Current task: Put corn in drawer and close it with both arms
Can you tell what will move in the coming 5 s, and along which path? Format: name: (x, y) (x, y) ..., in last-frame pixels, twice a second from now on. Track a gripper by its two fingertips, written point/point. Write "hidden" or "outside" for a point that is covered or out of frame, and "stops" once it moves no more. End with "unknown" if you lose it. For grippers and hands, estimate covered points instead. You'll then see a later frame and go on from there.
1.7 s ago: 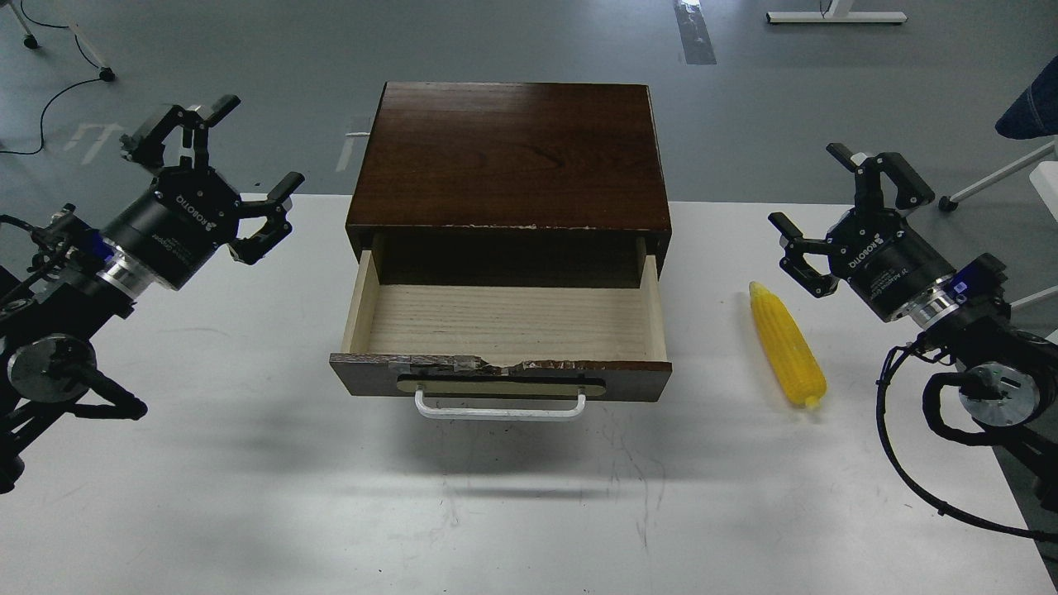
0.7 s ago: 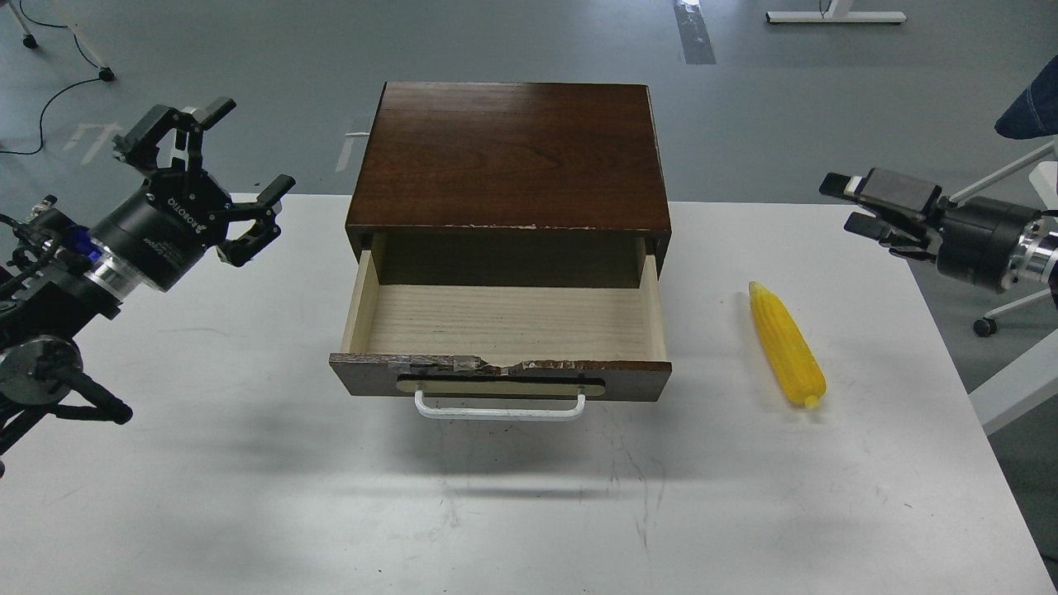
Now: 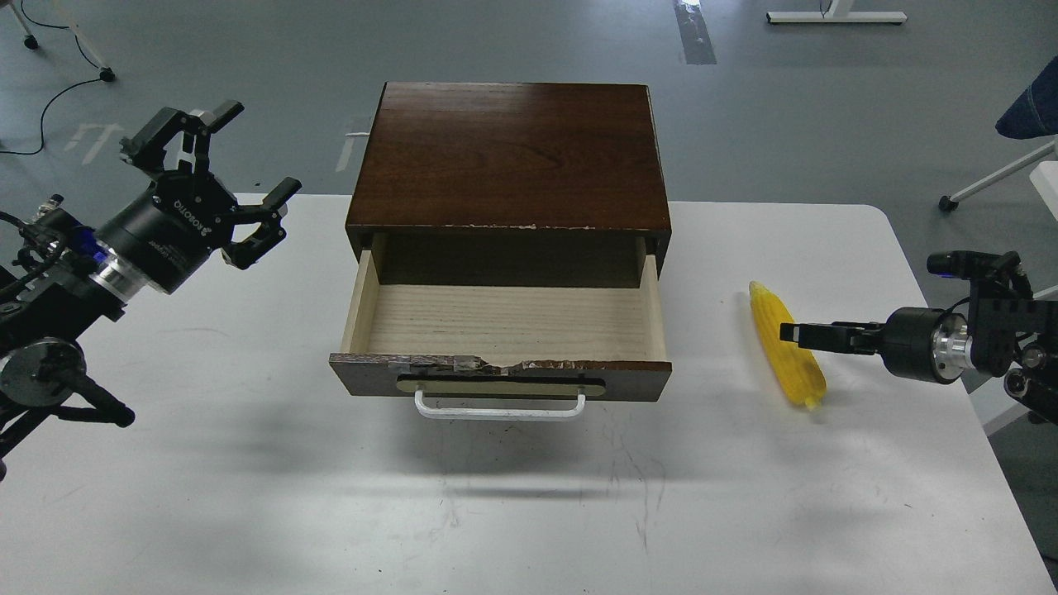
yellow corn cob: (789, 345) (786, 346) (779, 321) (733, 215) (608, 157) (513, 271) (519, 299) (527, 327) (523, 336) stops
robot's left gripper: (226, 97)/(284, 168) (230, 101)/(287, 172) (227, 102)/(283, 173) (220, 98)/(276, 169) (211, 94)/(268, 166) (208, 94)/(265, 166) (206, 94)/(263, 166) (179, 90)/(236, 164) (237, 94)/(266, 163) (483, 164)/(483, 165) (530, 395)/(530, 395)
robot's right gripper: (780, 333)/(827, 335) (771, 350)/(795, 350) (773, 353)/(781, 354) (735, 176)/(744, 174) (579, 205)/(587, 196) (531, 297)/(542, 266) (519, 327)/(542, 263) (556, 77)/(600, 83) (828, 87)/(807, 154) (840, 156)/(819, 216) (835, 175)/(817, 234)

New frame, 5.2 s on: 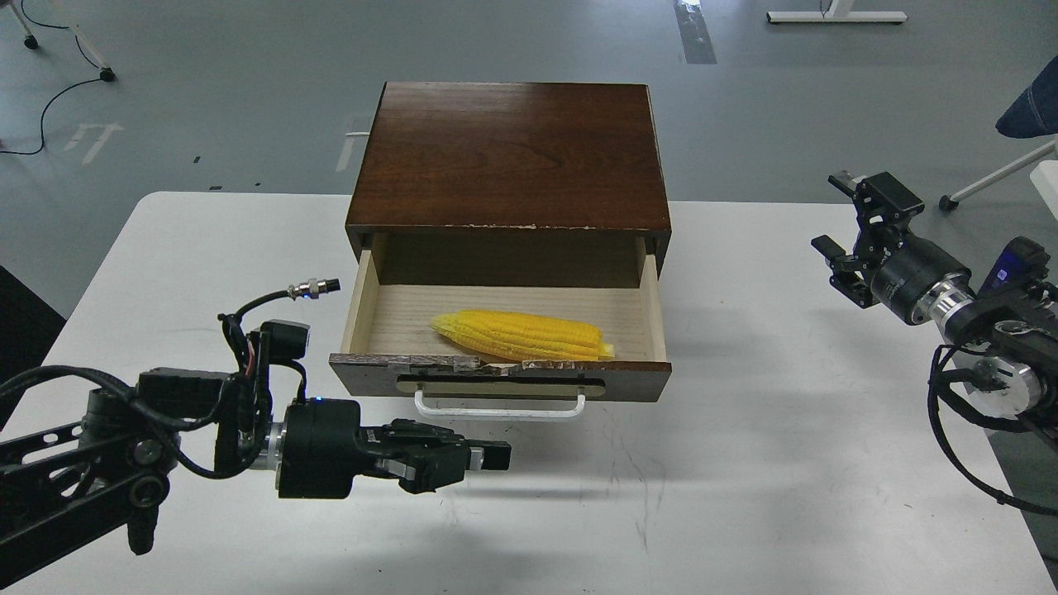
yellow corn cob: (522, 337) (522, 337) (522, 337) (522, 337) (522, 337) (519, 323) (522, 297) (521, 285) (522, 276) (522, 263) (522, 251)
wooden drawer with white handle: (503, 321) (503, 321) (503, 321) (503, 321) (503, 321) (501, 309) (503, 294) (503, 279) (503, 268) (504, 257) (505, 246)
robot's left gripper: (508, 460)/(508, 460) (487, 475)/(487, 475) (489, 440)/(489, 440) (478, 433)/(478, 433) (475, 423)/(475, 423) (468, 398)/(468, 398) (471, 377)/(471, 377) (464, 358)/(464, 358) (460, 347)/(460, 347) (463, 333)/(463, 333) (462, 319)/(462, 319)
robot's right gripper: (836, 178)/(817, 237) (835, 185)/(817, 244) (831, 193)/(814, 251) (822, 201)/(805, 258) (821, 202)/(804, 260) (822, 202)/(805, 260) (821, 205)/(804, 262) (821, 210)/(804, 267) stops

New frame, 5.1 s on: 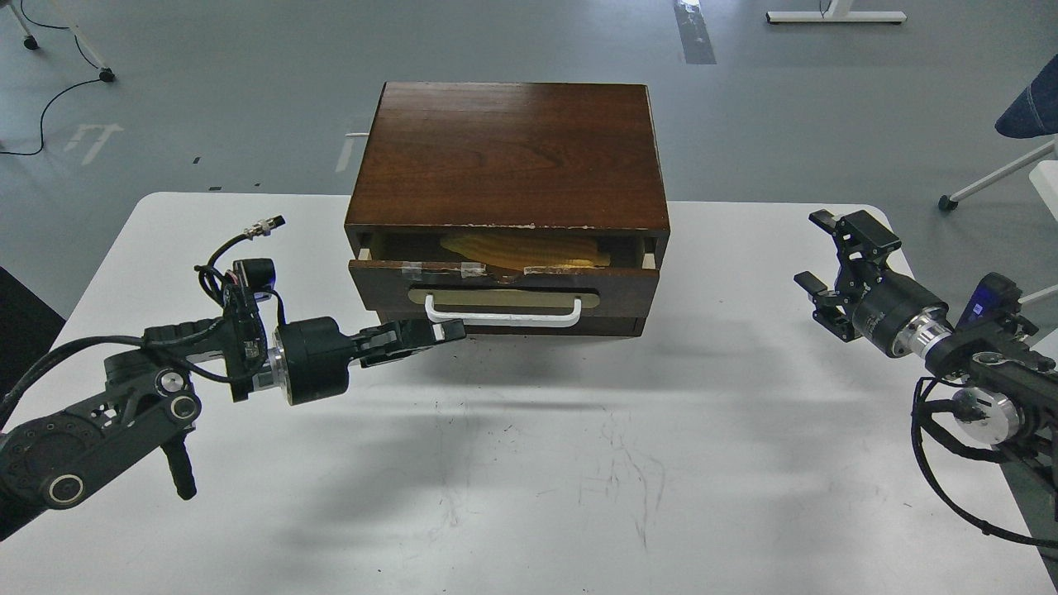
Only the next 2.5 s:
wooden drawer with white handle: (506, 243) (506, 232) (506, 224) stops
robot's left gripper: (461, 318)/(461, 318) (460, 305)/(460, 305) (459, 292)/(459, 292) (459, 282)/(459, 282) (448, 291)/(448, 292) (323, 141)/(353, 206)

